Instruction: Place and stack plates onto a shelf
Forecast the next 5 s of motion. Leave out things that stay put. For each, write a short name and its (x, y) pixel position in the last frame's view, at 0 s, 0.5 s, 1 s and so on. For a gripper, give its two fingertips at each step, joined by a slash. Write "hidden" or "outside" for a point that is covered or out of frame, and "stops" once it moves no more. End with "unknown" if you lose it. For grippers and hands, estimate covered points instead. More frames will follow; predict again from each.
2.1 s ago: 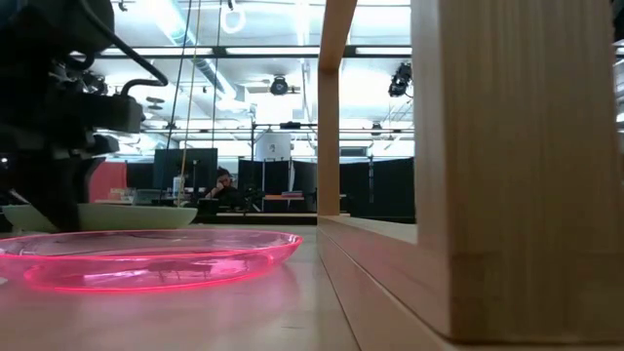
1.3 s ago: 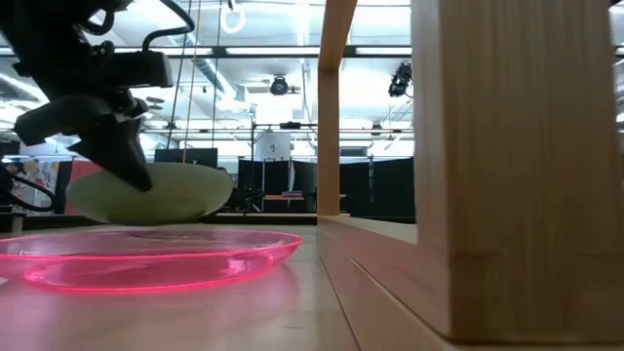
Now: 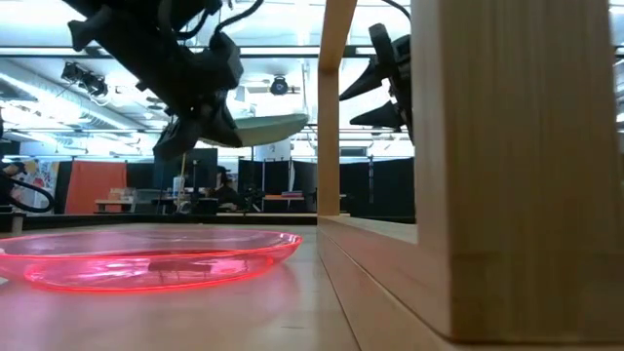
pale green plate: (250, 131) (279, 123) (301, 111) (306, 103) (307, 103) (309, 98) (321, 107) (333, 116) (366, 98) (400, 70) hidden
robot's left gripper: (241, 141)/(241, 142) (248, 142)/(247, 144) (262, 134)/(261, 135) (268, 126)/(267, 128) (270, 123)/(266, 129) (273, 118)/(266, 130) (276, 113)/(267, 129) (273, 114)/(270, 128) (270, 116)/(272, 126) stops
robot's right gripper: (340, 99)/(351, 121) (342, 101)/(353, 123) (344, 103)/(355, 124) (345, 105)/(354, 122) (349, 112)/(351, 116) (353, 115)/(354, 116) (366, 124)/(367, 125) (373, 126)/(373, 127) (405, 105)/(406, 106) (445, 93)/(446, 94) (544, 85)/(544, 88)

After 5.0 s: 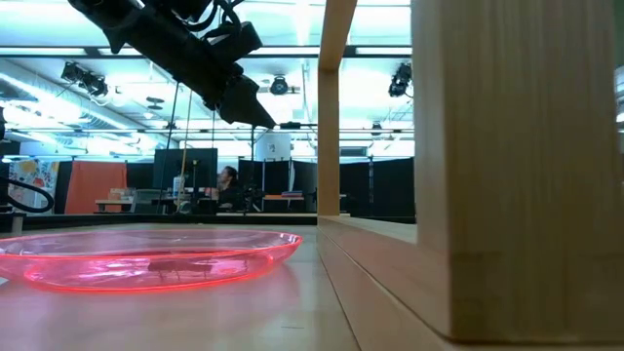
wooden shelf: (483, 185) (483, 185) (483, 185) (483, 185) (480, 185) (461, 187) stops
robot's left gripper: (268, 119)/(274, 124) (268, 119)/(274, 124) (268, 119)/(274, 124) (268, 119)/(274, 124) (268, 119)/(274, 124) (268, 119)/(274, 124) (268, 119)/(274, 124) (268, 119)/(274, 124) (268, 119)/(274, 124) (279, 129)/(284, 127) (217, 177)/(216, 165)
robot's right gripper: (544, 85)/(544, 88) outside outside outside outside outside outside (575, 164)/(566, 170) (430, 107)/(433, 117) (389, 79)/(397, 88) (388, 83)/(395, 94)

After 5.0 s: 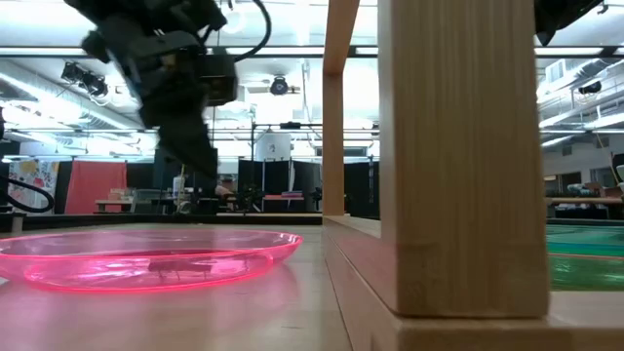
translucent pink plate: (142, 258) (142, 258) (142, 258) (142, 258) (142, 258) (130, 236) (115, 220) (100, 206) (86, 193) (197, 146) (269, 107)
robot's left gripper: (217, 177)/(216, 165) (129, 191)/(122, 175) (90, 193)/(92, 175) (48, 238)/(57, 222) (53, 263)/(62, 248) (52, 261)/(56, 256) (27, 261)/(27, 260) (9, 190)/(9, 189) (57, 159)/(57, 159) (167, 146)/(168, 146) (235, 93)/(236, 93)
robot's right gripper: (388, 83)/(395, 94) (392, 90)/(398, 100) (392, 87)/(396, 98) (392, 87)/(396, 98) (392, 87)/(396, 98) (392, 87)/(396, 98) (392, 87)/(396, 98) (392, 87)/(396, 98) (391, 87)/(396, 99) (385, 74)/(391, 86) (349, 70)/(359, 78)

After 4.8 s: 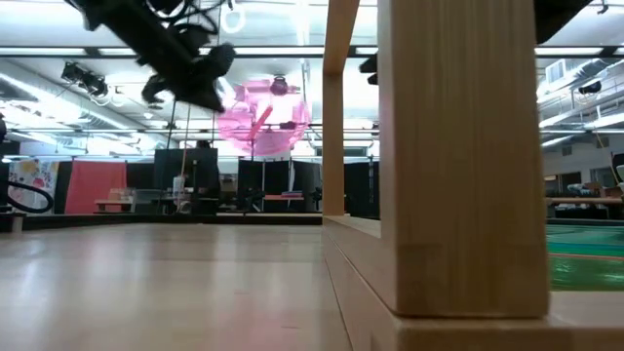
translucent pink plate: (263, 117) (277, 93) (281, 89) (283, 94) (284, 99) (284, 100) (302, 96) (334, 91) (395, 49) hidden (563, 51)
robot's left gripper: (222, 111)/(222, 111) (237, 89)/(238, 89) (240, 86)/(241, 86) (248, 98)/(249, 98) (248, 98)/(249, 97) (248, 98)/(248, 97) (244, 99)/(253, 95) stops
robot's right gripper: (362, 68)/(370, 80) (336, 72)/(347, 78) (321, 84)/(332, 92) (312, 76)/(322, 85) (315, 81)/(319, 85) (317, 83)/(318, 83) (322, 87)/(322, 87) (359, 74)/(359, 75) (416, 52)/(416, 53) (485, 4)/(485, 5) (501, 69)/(501, 70)

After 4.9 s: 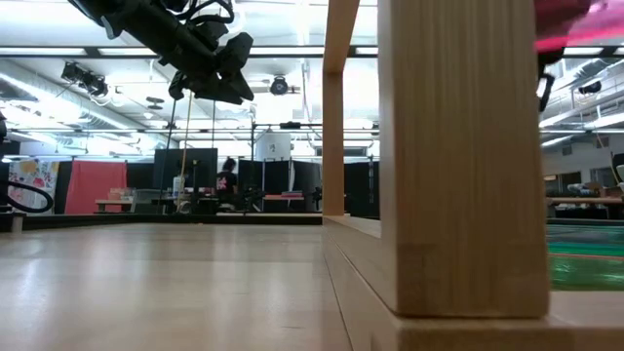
translucent pink plate: (556, 21) (590, 171) (595, 200) (595, 205) (595, 210) (595, 218) (595, 232) (595, 237) stops
robot's left gripper: (242, 101)/(253, 96) (242, 101)/(253, 97) (242, 101)/(253, 97) (242, 102)/(252, 97) (242, 102)/(252, 97) (242, 102)/(252, 97) (242, 102)/(252, 97) (249, 96)/(258, 93) (251, 31)/(255, 25) outside (148, 22)/(143, 11)
robot's right gripper: (506, 50)/(506, 51) (501, 138)/(501, 138) (496, 161)/(496, 163) (496, 152)/(494, 168) (497, 141)/(492, 177) (493, 136)/(486, 174) (499, 176)/(492, 200) (449, 84)/(442, 109) (455, 2)/(444, 25) outside/(463, 8) (479, 28)/(470, 45)

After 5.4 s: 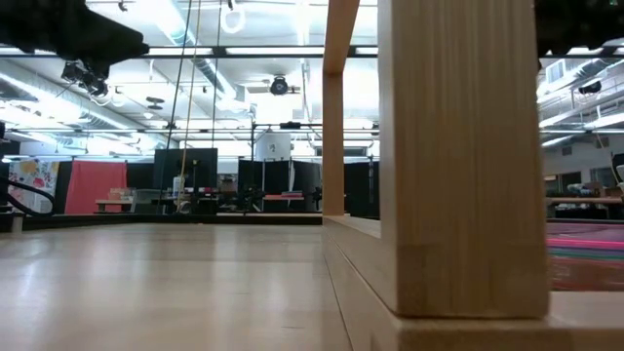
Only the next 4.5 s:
robot's left gripper: (150, 46)/(143, 36) (154, 65)/(146, 56) (155, 64)/(145, 54) (160, 65)/(150, 59) (160, 79)/(149, 73) (160, 82)/(149, 76) (160, 83)/(149, 77) (160, 84)/(149, 78) (160, 84)/(149, 78) (159, 77)/(149, 71)
robot's right gripper: (493, 33)/(483, 50) (507, 34)/(495, 52) (509, 40)/(497, 57) (502, 51)/(490, 67) (493, 72)/(483, 86) (489, 87)/(479, 100) stops

